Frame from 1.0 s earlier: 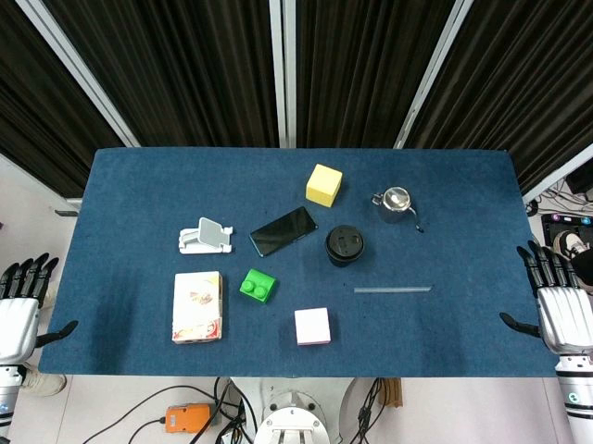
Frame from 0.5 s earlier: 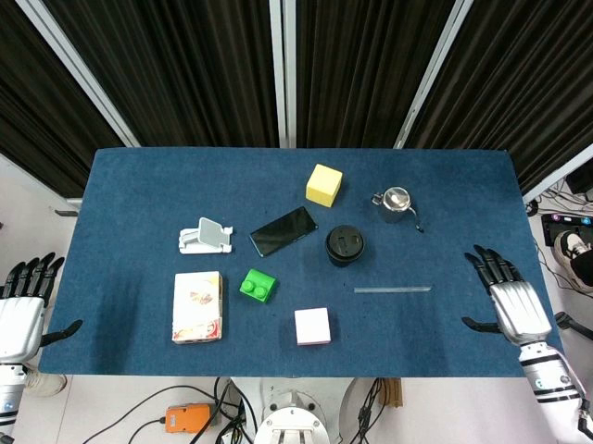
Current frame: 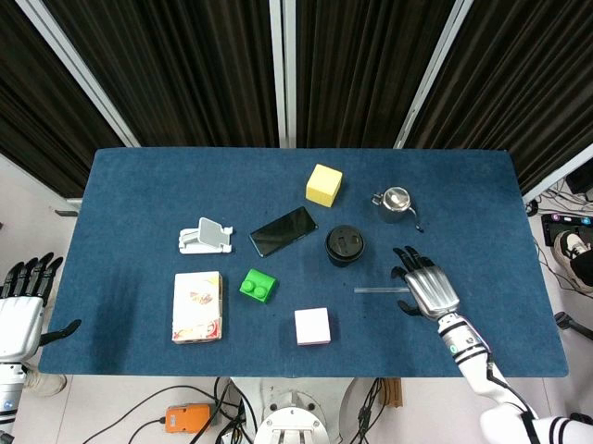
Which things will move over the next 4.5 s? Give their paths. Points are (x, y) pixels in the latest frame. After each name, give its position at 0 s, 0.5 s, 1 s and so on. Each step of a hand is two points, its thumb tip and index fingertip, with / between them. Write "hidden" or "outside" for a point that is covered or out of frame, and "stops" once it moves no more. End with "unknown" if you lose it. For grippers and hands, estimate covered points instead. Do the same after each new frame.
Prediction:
clear plastic straw: (393, 290) (393, 290) (393, 290) (392, 289) (397, 265) (368, 227) (349, 228) (347, 230) (349, 231) (359, 234)
right robot hand: (398, 302)/(392, 275) (388, 298)/(380, 274) (386, 296)/(378, 275) (385, 294)/(378, 277) (384, 268)/(383, 260) (370, 238)/(363, 222) (351, 238)/(346, 221) (347, 238)/(341, 222) (350, 239)/(345, 222) (355, 242)/(348, 191)

